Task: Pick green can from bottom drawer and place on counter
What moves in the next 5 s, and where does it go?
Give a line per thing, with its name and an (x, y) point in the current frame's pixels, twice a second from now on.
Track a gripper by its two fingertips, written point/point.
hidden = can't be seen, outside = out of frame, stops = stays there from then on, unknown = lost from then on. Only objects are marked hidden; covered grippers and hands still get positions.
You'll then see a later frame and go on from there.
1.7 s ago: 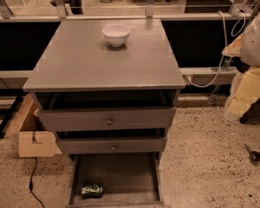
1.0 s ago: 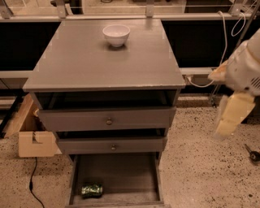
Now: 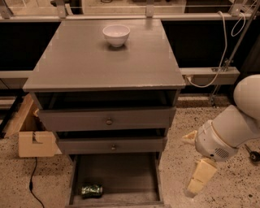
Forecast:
robot gripper: (182, 139)/(189, 195) (180, 144)/(186, 197) (172, 155)/(177, 203) (161, 166)/(165, 206) (150, 169)/(154, 206) (136, 167)/(137, 205) (122, 165)/(120, 201) (117, 162)/(114, 196) (113, 162)/(109, 195) (107, 163)/(104, 195) (105, 165)/(100, 196)

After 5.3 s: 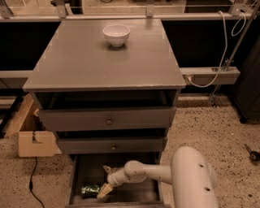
green can: (92, 191) (92, 191) (92, 191) (91, 189) (91, 188) (96, 185) (104, 181) (111, 178) (112, 177) (113, 175) (113, 172)
robot gripper: (104, 167)/(98, 198) (101, 169)/(96, 199) (97, 173)/(92, 199) (93, 179)/(90, 194) (93, 179)/(90, 193) (97, 177)/(95, 191) (104, 171)/(104, 187) (111, 168)/(110, 185) (113, 166)/(111, 184) (114, 165)/(112, 184) (114, 160)/(113, 181)

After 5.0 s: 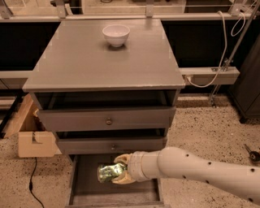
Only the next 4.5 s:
green can: (113, 172) (113, 169) (117, 160) (129, 132) (143, 98) (144, 94) (146, 80) (147, 63) (143, 54) (140, 53)
robot gripper: (114, 160)/(113, 181) (115, 157)/(113, 178) (119, 148)/(117, 170) (131, 120)/(128, 142) (145, 87)/(141, 108) (146, 83)/(141, 104) (149, 68)/(143, 89) (152, 52)/(144, 71) (149, 43)/(141, 61) (146, 44)/(137, 59)

